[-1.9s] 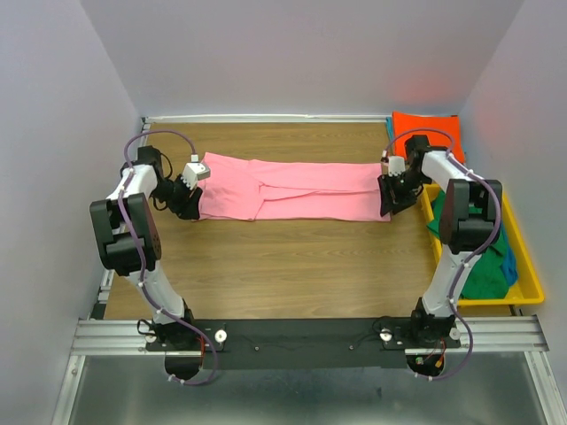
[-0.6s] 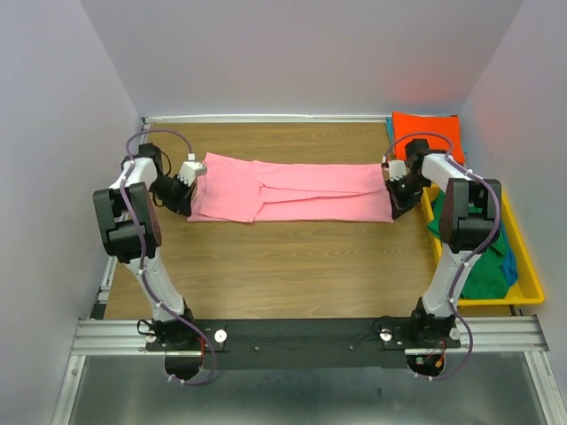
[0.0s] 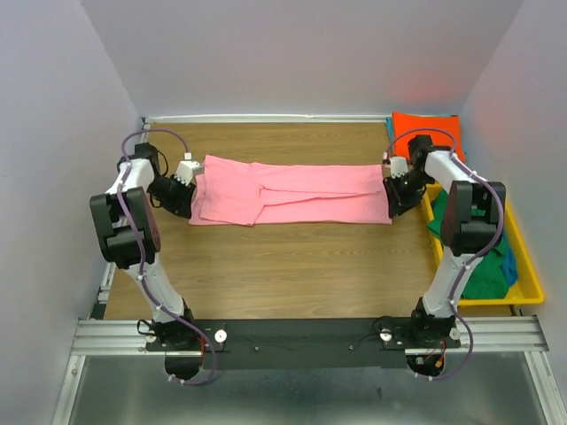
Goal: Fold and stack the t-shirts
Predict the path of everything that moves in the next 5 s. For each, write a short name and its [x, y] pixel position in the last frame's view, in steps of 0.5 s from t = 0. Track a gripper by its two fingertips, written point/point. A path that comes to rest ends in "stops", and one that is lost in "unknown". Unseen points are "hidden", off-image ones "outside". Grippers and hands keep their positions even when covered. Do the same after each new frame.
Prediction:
robot's left gripper: [186, 212]/[191, 216] [196, 212]/[202, 216] [199, 213]/[207, 215] [205, 211]/[205, 211] [215, 175]/[215, 175] [223, 165]/[223, 165] [216, 168]/[224, 170] [239, 203]/[248, 209] [244, 197]/[252, 207] [246, 194]/[246, 194] [256, 167]/[261, 176]
robot's right gripper: [390, 216]/[397, 214] [347, 193]/[355, 191] [285, 211]/[293, 209] [295, 216]/[303, 214] [297, 217]/[303, 214] [298, 218]/[304, 215] [311, 222]/[318, 219] [336, 212]/[342, 210] [344, 213]/[349, 211] [346, 215]/[351, 214] [347, 218]/[352, 216]

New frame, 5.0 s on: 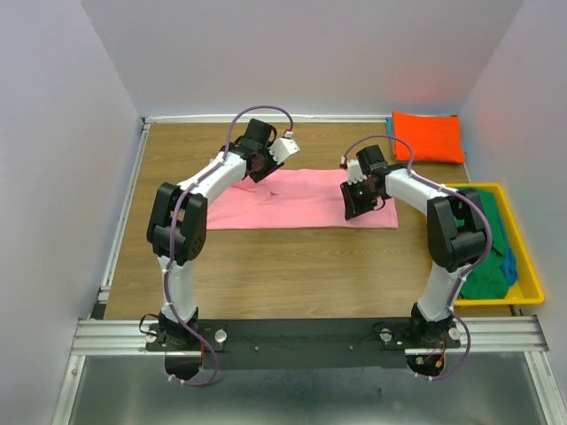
pink t-shirt: [294, 197] [294, 197] [294, 197] [294, 197] [294, 197] [294, 197] [295, 200] [280, 203] [280, 203] [274, 198] [272, 197]
robot's left gripper: [256, 167]/[261, 176] [228, 169]/[234, 174] [236, 188]/[240, 191] [249, 167]/[255, 171] [235, 174]/[243, 180] [230, 191]/[237, 195] [231, 174]/[234, 176] [233, 148]/[241, 152] [245, 177]/[252, 180] [259, 162]/[266, 166] [238, 165]/[249, 186]
robot's right gripper: [347, 218]/[352, 216] [348, 216]/[353, 214] [346, 215]/[351, 214] [346, 215]/[350, 213] [351, 208]/[355, 206] [353, 195]/[357, 193] [347, 221]/[349, 220] [328, 224]/[330, 222] [323, 241]/[324, 241] [301, 251]/[303, 250] [305, 227]/[311, 214]

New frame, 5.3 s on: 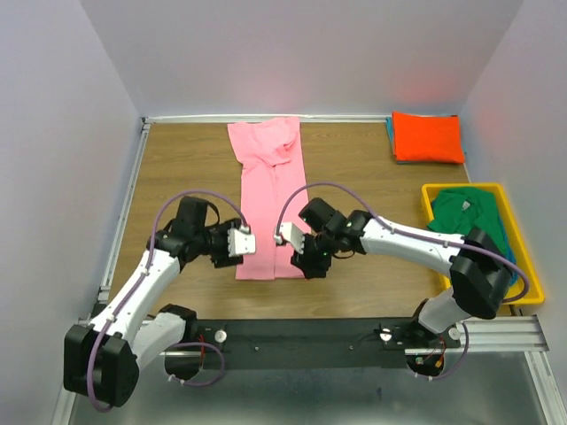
pink t-shirt: [272, 197] [272, 197] [272, 197] [272, 196] [273, 198] [276, 203] [276, 194] [276, 188] stops
robot's left gripper: [243, 236]/[244, 258] [249, 259]/[241, 277] [246, 269]/[237, 282] [246, 266]/[246, 266] [253, 258]/[253, 258] [253, 253]/[253, 253] [247, 214]/[247, 214] [246, 187]/[246, 187] [246, 183]/[246, 183] [240, 166]/[240, 176] [255, 191]/[262, 208]
robot's right gripper: [306, 275]/[308, 262] [305, 277]/[305, 266] [303, 280]/[302, 271] [304, 275]/[304, 275] [308, 271]/[308, 271] [310, 256]/[310, 256] [313, 217]/[313, 217] [308, 188]/[308, 188] [305, 181]/[305, 181] [304, 175]/[305, 165] [295, 189]/[306, 177]

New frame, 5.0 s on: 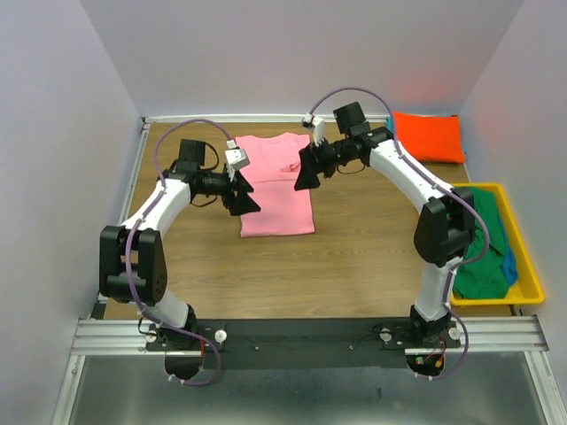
pink t-shirt: [275, 185] [275, 185] [275, 186] [276, 186] [276, 186] [275, 186] [275, 180] [277, 172] [280, 200] [284, 216] [287, 224]
robot's left gripper: [255, 192]/[262, 208] [267, 227]/[274, 231] [254, 227]/[261, 228] [242, 201]/[246, 218] [253, 236]/[252, 246] [253, 233]/[252, 240] [252, 233]/[252, 233] [246, 188]/[246, 188] [242, 201]/[242, 201] [250, 195]/[250, 195] [261, 191]/[261, 191]
robot's right gripper: [294, 189]/[306, 177] [280, 226]/[290, 227] [291, 226]/[301, 230] [311, 203]/[318, 192] [311, 235]/[312, 224] [312, 234]/[312, 226] [314, 228]/[314, 228] [315, 177]/[315, 177] [326, 203]/[326, 203] [328, 203]/[328, 203] [333, 204]/[333, 204]

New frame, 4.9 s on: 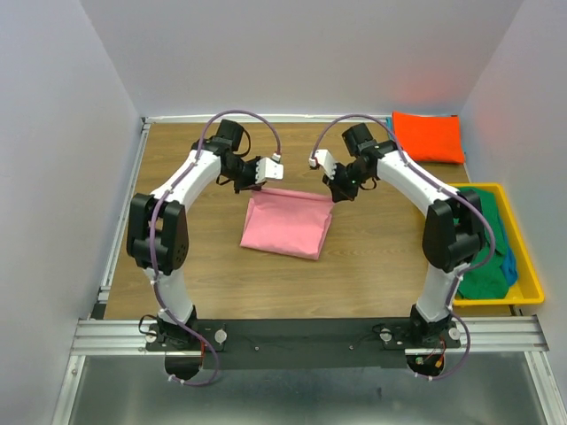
pink t-shirt: [287, 223] [291, 219] [295, 213] [292, 212] [289, 210] [286, 208] [286, 203] [287, 201] stops
robot's left gripper: [260, 189]/[260, 189] [260, 183]/[260, 186] [256, 178]/[268, 193] [275, 232]/[284, 235] [262, 224]/[271, 225] [265, 184]/[275, 185] [249, 171]/[261, 169] [280, 147]/[292, 166] [322, 216]/[323, 231] [322, 224]/[322, 224] [326, 211]/[326, 211]
robot's right gripper: [334, 200]/[334, 200] [330, 193]/[330, 192] [317, 186]/[330, 176] [303, 235]/[314, 240] [313, 213]/[322, 219] [303, 173]/[312, 174] [302, 172]/[312, 174] [324, 144]/[338, 146] [349, 178]/[364, 190] [347, 191]/[358, 204] [330, 188]/[338, 202]

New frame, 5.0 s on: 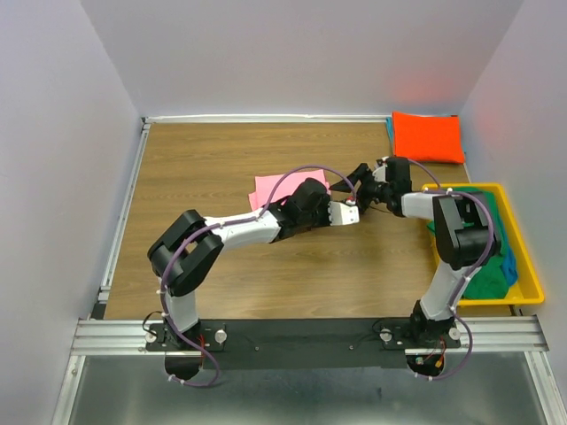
pink t-shirt: [291, 202] [293, 202] [307, 188] [342, 156] [371, 129] [382, 120] [389, 115] [397, 113] [414, 117] [421, 130] [425, 133]
robot's left gripper: [326, 211]/[326, 211] [329, 206]/[329, 206] [323, 200]/[326, 209] [276, 170]/[291, 195] [265, 182]/[281, 207] [265, 185]/[281, 209] [265, 185]/[281, 210] [265, 186]/[280, 210] [263, 190]/[279, 214] stops
robot's right gripper: [330, 188]/[338, 202] [312, 196]/[318, 206] [315, 183]/[315, 183] [352, 134]/[352, 134] [377, 109]/[377, 109] [387, 108]/[387, 108] [393, 96]/[393, 96] [405, 91]/[405, 91] [425, 97]/[425, 97] [435, 117]/[435, 117] [438, 124]/[455, 120]

